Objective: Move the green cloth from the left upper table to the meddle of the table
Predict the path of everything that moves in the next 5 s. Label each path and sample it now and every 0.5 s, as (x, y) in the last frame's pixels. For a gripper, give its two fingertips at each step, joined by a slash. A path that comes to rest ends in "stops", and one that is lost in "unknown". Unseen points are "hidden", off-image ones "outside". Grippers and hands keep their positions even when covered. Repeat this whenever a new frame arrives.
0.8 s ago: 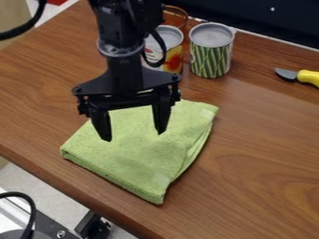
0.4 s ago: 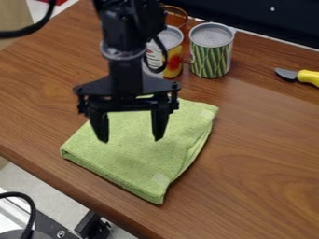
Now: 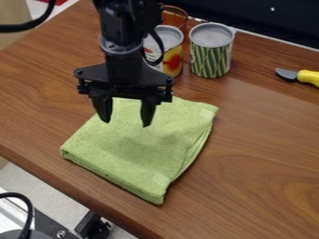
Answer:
green cloth: (142, 139) (150, 141) (157, 143) (165, 145) (195, 145) (229, 144) (244, 143) (249, 142) stops
black robot gripper: (107, 122)/(146, 126) (123, 130)/(152, 133) (139, 138)/(158, 140) (155, 145)/(164, 147) (187, 148)/(194, 149) (222, 149)/(229, 150) (237, 147)/(244, 148) (236, 146)/(249, 148) (232, 131)/(270, 136) (222, 116)/(273, 121) (187, 104)/(239, 108)

